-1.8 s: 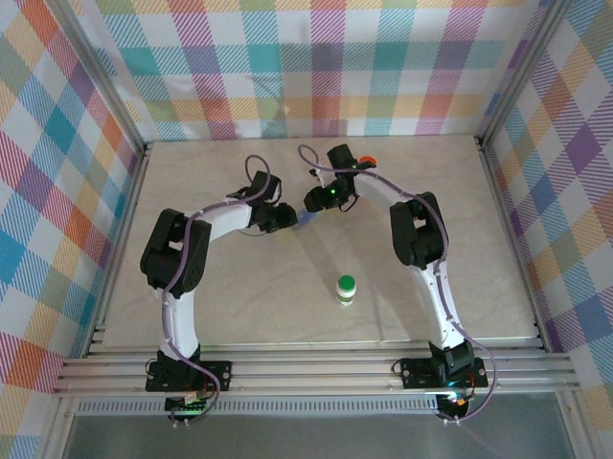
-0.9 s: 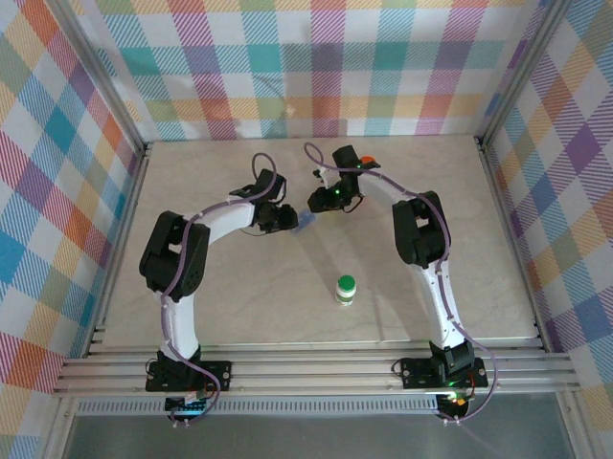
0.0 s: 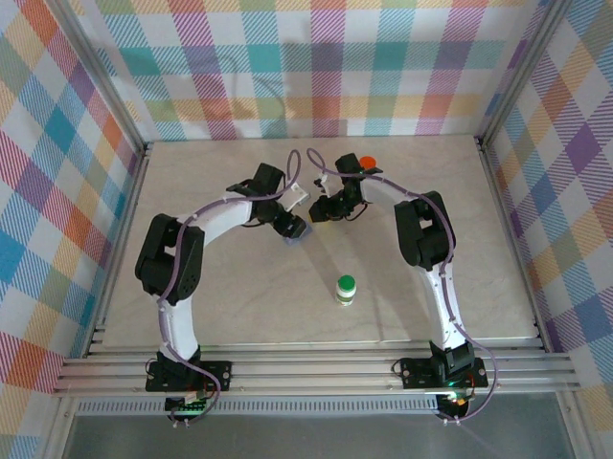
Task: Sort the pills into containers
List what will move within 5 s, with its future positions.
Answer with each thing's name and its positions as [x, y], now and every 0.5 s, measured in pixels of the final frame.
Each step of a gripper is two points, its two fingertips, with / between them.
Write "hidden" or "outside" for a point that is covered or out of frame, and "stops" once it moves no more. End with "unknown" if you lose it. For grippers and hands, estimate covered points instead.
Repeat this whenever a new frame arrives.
robot's left gripper: [289, 217]/[302, 229] [291, 224]/[302, 236] [292, 227]/[302, 240] [292, 226]/[303, 240] [292, 227]/[303, 241] [291, 231]/[301, 245] [293, 227]/[303, 240] [293, 229]/[303, 241] [294, 232]/[300, 240] [292, 232]/[299, 237] [285, 226]/[294, 229]

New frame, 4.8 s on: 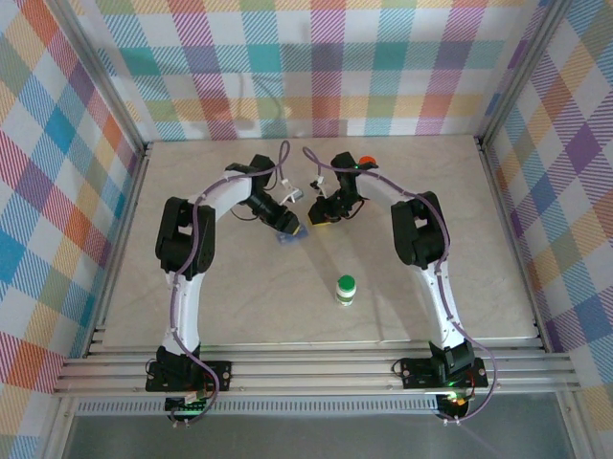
white pill bottle with green cap: [346, 290] [346, 290] [346, 290] [346, 290] [346, 290] [346, 291] [344, 292] [333, 279] [321, 227] [315, 236] [310, 246]
robot's left gripper: [286, 228]/[295, 232] [282, 215]/[292, 219] [276, 213]/[286, 216] [255, 178]/[271, 183] [200, 205]/[236, 201] [218, 220]/[251, 216] [219, 220]/[252, 216] [219, 221]/[252, 218] [267, 219]/[291, 239] [306, 217]/[308, 247] [309, 240]/[305, 265]
robot's right gripper: [310, 225]/[314, 225] [310, 225]/[314, 225] [310, 225]/[315, 225] [315, 205]/[326, 203] [337, 246]/[358, 238] [335, 284]/[360, 271] [336, 294]/[354, 285] [323, 283]/[332, 272] [325, 224]/[322, 210] [327, 248]/[321, 235] [322, 255]/[316, 244]

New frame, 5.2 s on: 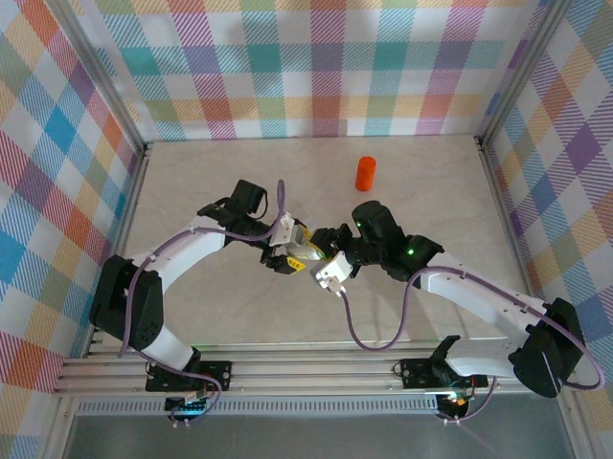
white pill bottle with green cap: [307, 250] [307, 250] [312, 243] [302, 201] [306, 206] [308, 209] [307, 211] [307, 212] [309, 214] stops
robot's left gripper: [311, 243]/[305, 267] [309, 248]/[305, 265] [306, 239]/[305, 256] [295, 199]/[308, 213] [301, 201]/[314, 215] [300, 203]/[314, 217] [298, 203]/[312, 216] [300, 203]/[313, 217] [295, 197]/[320, 228] [301, 209]/[317, 234] [306, 209]/[320, 234]
robot's right gripper: [319, 255]/[312, 245] [318, 258]/[311, 248] [335, 248]/[328, 223] [321, 185]/[341, 168] [307, 184]/[330, 180] [301, 200]/[323, 197] [299, 201]/[319, 201] [302, 211]/[317, 210] [305, 218]/[315, 215] [311, 223]/[318, 215] [312, 224]/[319, 216]

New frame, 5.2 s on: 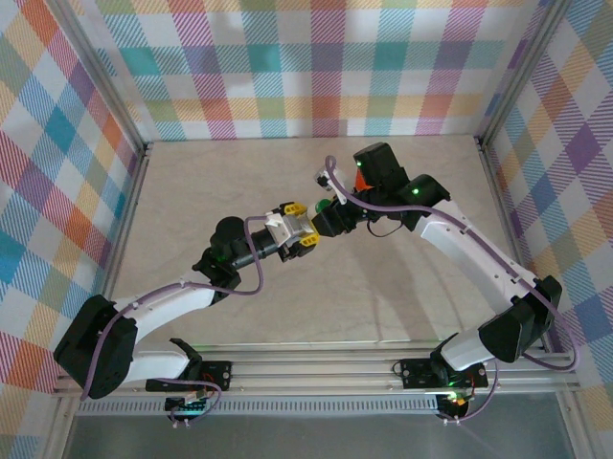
white pill bottle with green cap: [313, 215] [313, 214] [311, 211] [312, 205] [313, 202] [316, 203] [323, 206] [330, 209] stops
robot's left gripper: [308, 211]/[320, 233] [309, 211]/[320, 233] [311, 214]/[318, 226] [309, 206]/[319, 218] [311, 206]/[321, 216] [315, 206]/[324, 217] [321, 208]/[330, 220] [328, 213]/[336, 225] [331, 211]/[339, 223] [331, 217]/[339, 228] [329, 218]/[338, 228]
robot's right gripper: [312, 224]/[319, 216] [310, 222]/[318, 214] [311, 221]/[325, 210] [324, 182]/[345, 175] [308, 182]/[327, 180] [303, 180]/[313, 180] [313, 181]/[322, 180] [325, 184]/[335, 181] [327, 182]/[336, 178] [314, 187]/[328, 180] [307, 192]/[321, 188]

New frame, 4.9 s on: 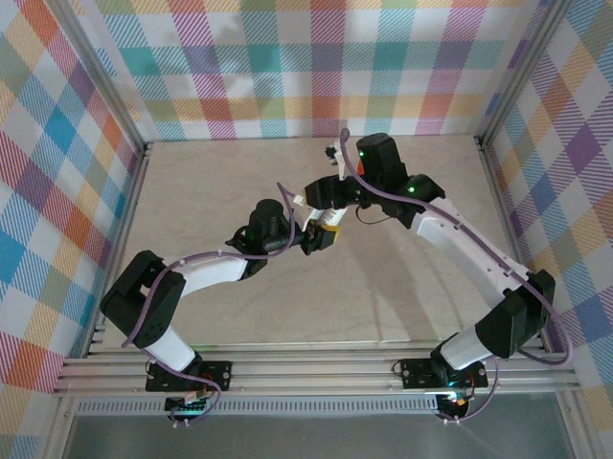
white pill bottle with green cap: [334, 210] [329, 211] [329, 209] [329, 211] [326, 217] [320, 221] [314, 224] [295, 226] [270, 232] stops
robot's left gripper: [330, 218]/[338, 229] [324, 221]/[333, 232] [324, 218]/[333, 230] [326, 221]/[334, 233] [323, 223]/[332, 234] [316, 227]/[326, 237] [310, 233]/[320, 244] [292, 235]/[303, 245] [264, 235]/[277, 246] stops
robot's right gripper: [304, 194]/[317, 190] [360, 176]/[380, 175] [351, 191]/[369, 193] [335, 184]/[354, 185] [322, 198]/[342, 194] [316, 202]/[337, 197] [311, 200]/[332, 196] [315, 192]/[335, 189] [303, 205]/[315, 202] [293, 222]/[304, 217] [301, 232]/[312, 228]

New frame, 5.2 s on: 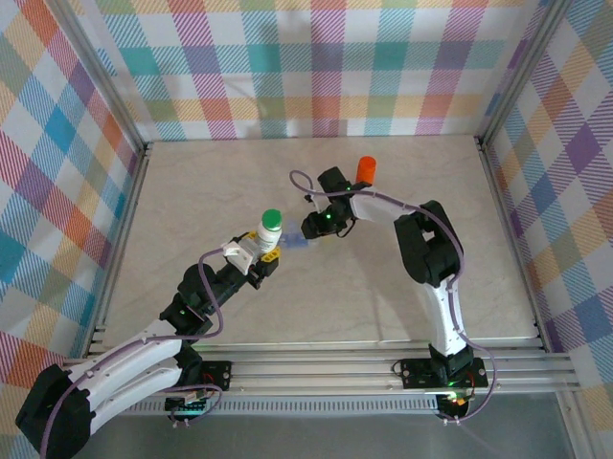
blue translucent pill organizer: [296, 239] [308, 240] [317, 235] [320, 234] [322, 235] stops
white pill bottle with green cap: [268, 234] [271, 235] [283, 240] [292, 239] [300, 238] [308, 236] [309, 234] stops
robot's left gripper: [265, 236]/[278, 247] [266, 236]/[279, 247] [276, 246]/[287, 257] [291, 242]/[302, 253] [295, 241]/[305, 250] [294, 246]/[304, 255] [292, 243]/[303, 252] [293, 238]/[303, 247] [291, 242]/[301, 251] [288, 239]/[297, 249] [288, 232]/[296, 243]
robot's right gripper: [306, 236]/[317, 233] [319, 239]/[329, 239] [336, 235]/[344, 240] [338, 219]/[353, 226] [356, 227]/[376, 230] stops

